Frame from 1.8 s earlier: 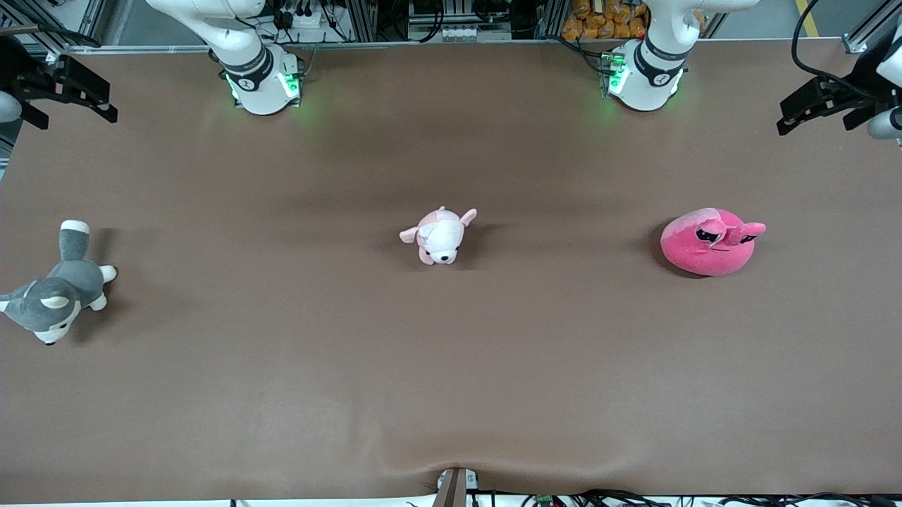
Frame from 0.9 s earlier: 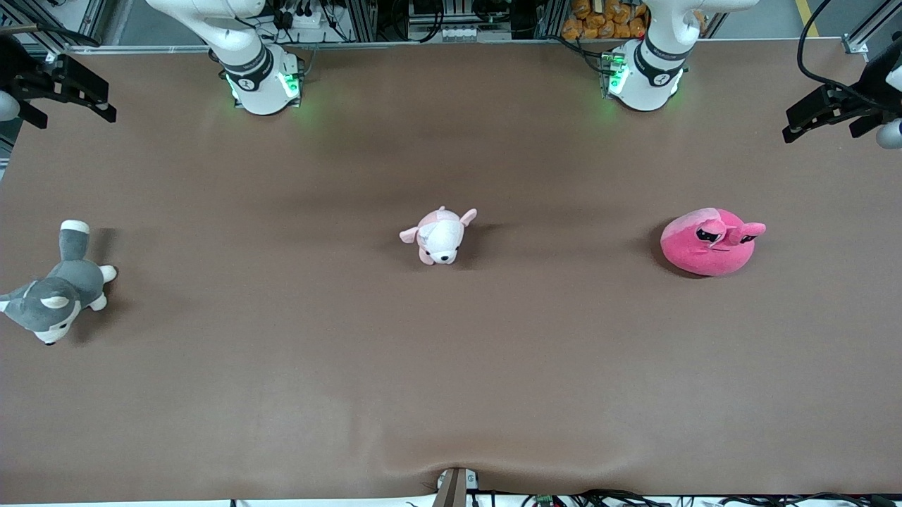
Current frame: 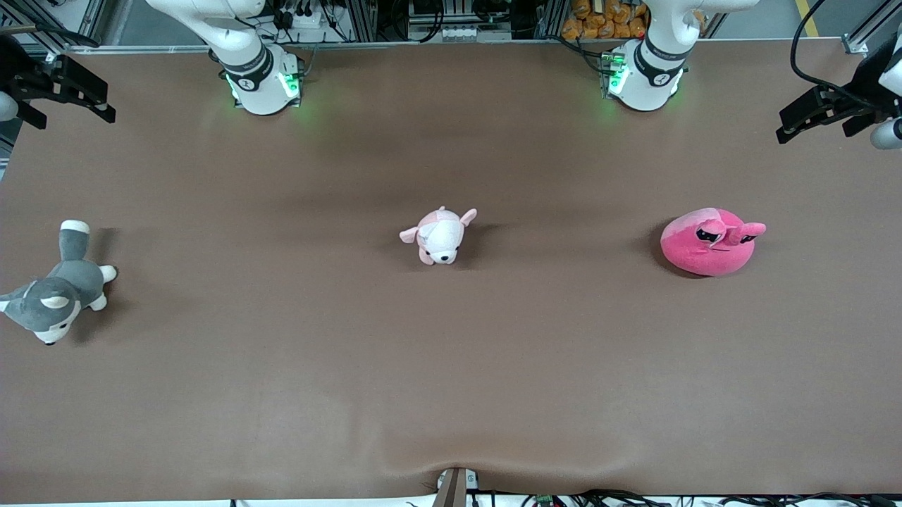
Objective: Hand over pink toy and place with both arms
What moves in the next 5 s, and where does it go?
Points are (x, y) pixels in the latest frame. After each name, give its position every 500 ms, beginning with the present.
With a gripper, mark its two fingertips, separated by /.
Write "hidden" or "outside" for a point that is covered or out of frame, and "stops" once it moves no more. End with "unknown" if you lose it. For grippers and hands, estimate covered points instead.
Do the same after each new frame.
robot's left gripper: (782, 141)/(843, 133) (775, 145)/(836, 138) (774, 148)/(834, 141) (773, 148)/(833, 141) (773, 149)/(833, 142) (774, 152)/(833, 145) (776, 156)/(834, 148) (785, 165)/(840, 150) (785, 190)/(827, 161) (774, 223)/(795, 179) (789, 232)/(794, 184)

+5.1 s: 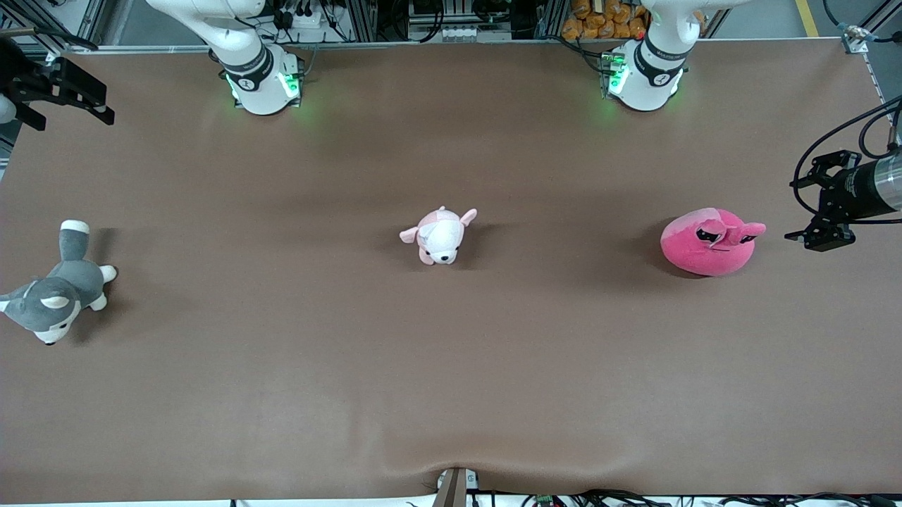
bright pink round plush toy: (710, 242) (710, 242) (710, 242) (710, 242) (709, 242) (710, 246) (693, 256) (644, 253) (568, 235) (509, 238) (483, 237)
robot's left gripper: (790, 234)/(793, 186) (787, 236)/(785, 191) (760, 245)/(758, 203) (749, 248)/(748, 207) (740, 244)/(739, 215) (737, 236)/(737, 229) (720, 240)/(720, 235) (667, 235)/(667, 229) (588, 213)/(588, 207) (513, 212)/(512, 206) (497, 214)/(496, 208)
robot's right gripper: (47, 125)/(110, 119) (47, 125)/(110, 119) (47, 125)/(111, 119) (47, 126)/(110, 120) (51, 142)/(112, 137) (57, 189)/(116, 184) (120, 182)/(173, 195) (235, 173)/(265, 210) (362, 172)/(362, 225) (452, 181)/(437, 233) (467, 181)/(451, 227)

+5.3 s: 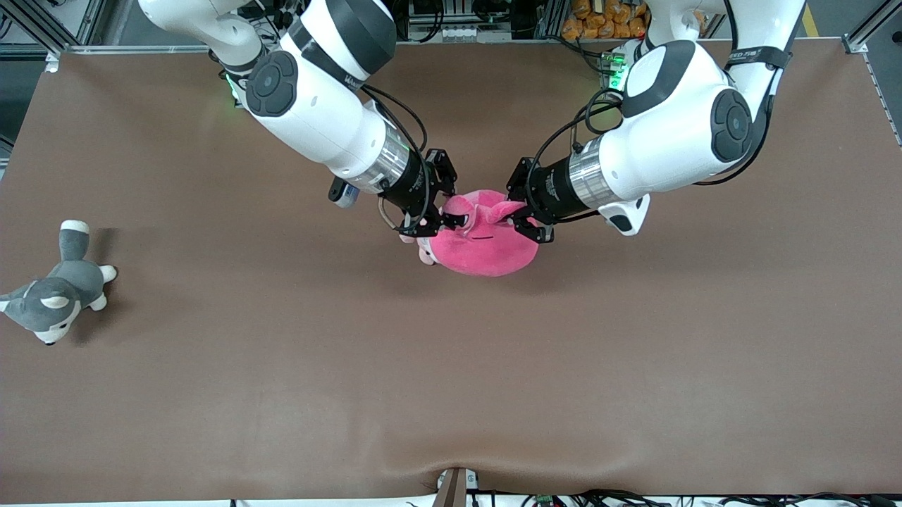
bright pink round plush toy: (483, 235) (469, 241) (388, 254) (296, 266) (239, 271) (235, 275) (230, 282) stops
robot's left gripper: (497, 215)/(496, 209) (504, 224)/(501, 208) (566, 257)/(553, 205) (632, 265)/(633, 214) (688, 269)/(712, 228) (729, 251)/(769, 223) (772, 215)/(822, 198) (771, 190)/(824, 175) (773, 180)/(827, 164) (776, 182)/(830, 166) (770, 174)/(826, 160)
robot's right gripper: (460, 203)/(452, 228) (454, 221)/(452, 226) (398, 249)/(396, 255) (258, 256)/(258, 262) (205, 262)/(206, 266) (187, 254)/(188, 265) (121, 232)/(130, 276) (130, 158)/(157, 193) (64, 133)/(122, 126) (67, 145)/(127, 125) (71, 124)/(132, 102)

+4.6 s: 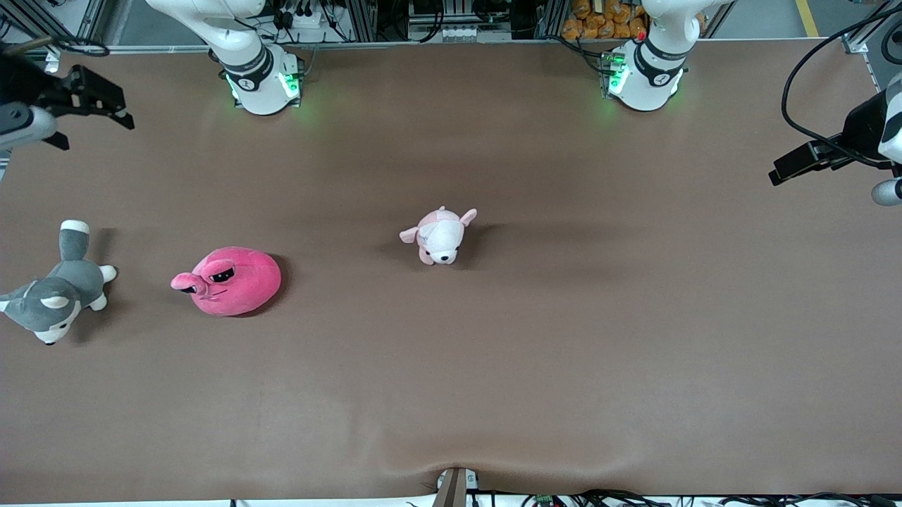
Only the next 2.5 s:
robot's left gripper: (776, 182)/(830, 166) (768, 171)/(825, 157) (762, 146)/(819, 134) (762, 143)/(821, 134) (767, 145)/(826, 136) (778, 146)/(837, 136)
robot's right gripper: (70, 142)/(130, 123) (68, 125)/(130, 102) (65, 133)/(126, 110) (60, 125)/(122, 110) stops

